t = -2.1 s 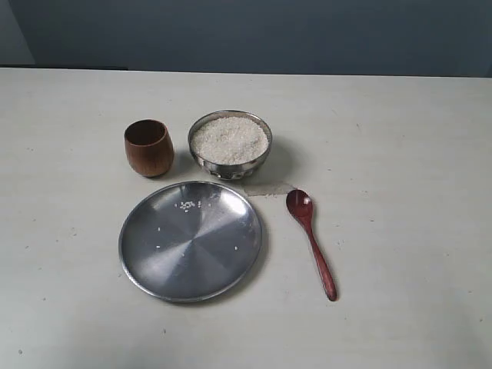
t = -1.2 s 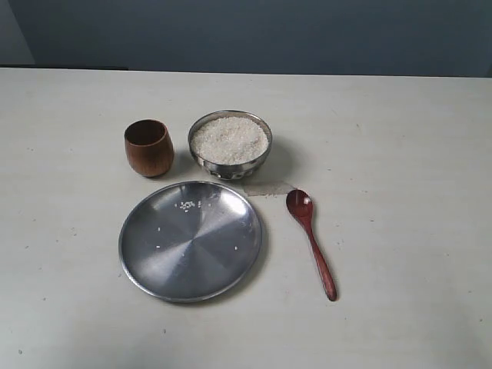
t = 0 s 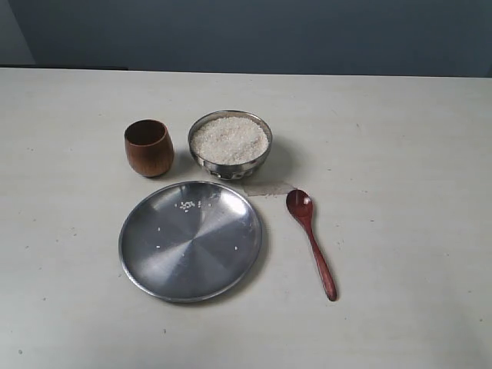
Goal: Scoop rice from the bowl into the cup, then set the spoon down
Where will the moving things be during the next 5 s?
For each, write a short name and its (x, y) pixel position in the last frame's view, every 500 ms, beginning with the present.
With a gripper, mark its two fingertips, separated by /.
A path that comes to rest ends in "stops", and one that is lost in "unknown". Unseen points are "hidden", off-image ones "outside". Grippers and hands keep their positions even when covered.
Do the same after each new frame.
left gripper: outside outside (65, 79)/(55, 98) (102, 113)/(83, 132) stops

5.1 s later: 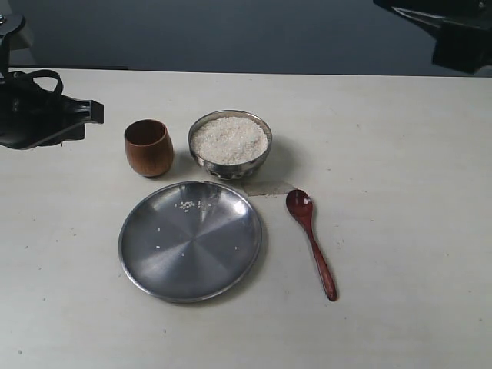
right gripper: (434, 55)/(377, 2) (390, 70)/(357, 25) (350, 94)/(339, 56) (329, 152)/(329, 126) (309, 210)/(319, 195) (284, 249)/(306, 231) (288, 276)/(312, 253) (287, 281)/(312, 257) (282, 282)/(307, 257) (281, 285)/(306, 260) (281, 286)/(306, 260)

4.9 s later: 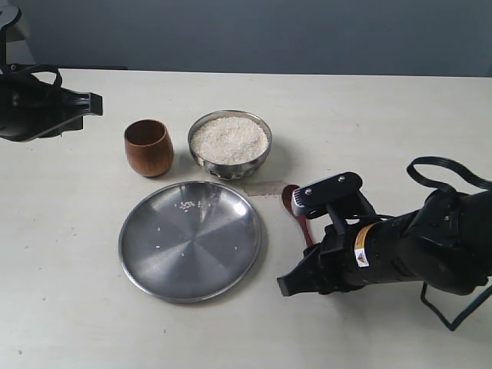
dark red wooden spoon: (307, 238) (307, 238) (307, 238) (307, 238) (307, 238) (304, 238) (309, 197) (322, 135) hidden hidden hidden
right gripper: (281, 287)/(306, 261) (292, 275)/(316, 252) (294, 270)/(319, 248) (288, 270)/(314, 248) (285, 269)/(311, 247) (283, 274)/(309, 251) (288, 236)/(311, 214) (293, 177)/(312, 155) (284, 179)/(298, 161) (275, 181)/(284, 167) (258, 185)/(266, 173)

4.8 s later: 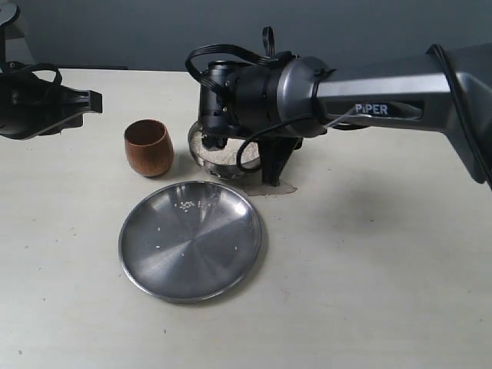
dark red wooden spoon: hidden (253, 149) (246, 151) (233, 143) (217, 129) (188, 118) (177, 131) hidden hidden hidden hidden
right gripper: (270, 182)/(275, 171) (241, 190)/(251, 177) (216, 190)/(230, 173) (197, 178)/(213, 159) (180, 160)/(197, 142) (159, 156)/(176, 138) (154, 177)/(165, 159) (164, 183)/(172, 166) (177, 186)/(184, 171) (180, 188)/(187, 173) (168, 185)/(178, 171)

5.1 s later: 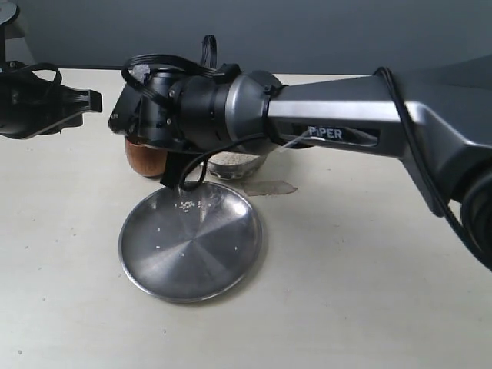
dark red wooden spoon: hidden (203, 181) (190, 225) (191, 230) stops
right gripper: (166, 184)/(176, 171) (158, 221)/(175, 197) (157, 268)/(175, 242) (177, 231)/(194, 206) (224, 200)/(242, 175) (341, 252)/(334, 234) (358, 246)/(350, 227) outside outside outside (470, 242)/(476, 201)

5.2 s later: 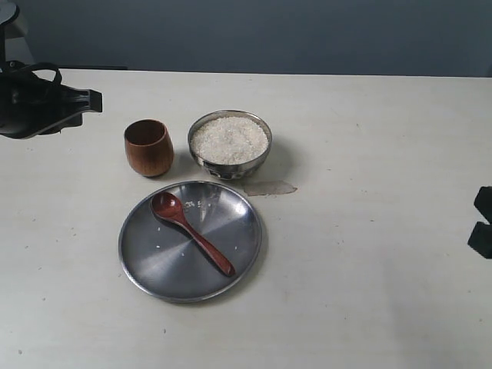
left gripper: (101, 101)/(81, 120) (101, 101)/(81, 120) (101, 101)/(81, 120) (101, 101)/(81, 120) (101, 101)/(81, 120) (101, 101)/(81, 120) (101, 101)/(81, 120) (101, 101)/(81, 120) (101, 101)/(81, 120) (100, 100)/(81, 119) (94, 91)/(75, 110)
right gripper: (470, 242)/(476, 201) (465, 277)/(477, 238) outside outside outside outside outside outside outside outside outside

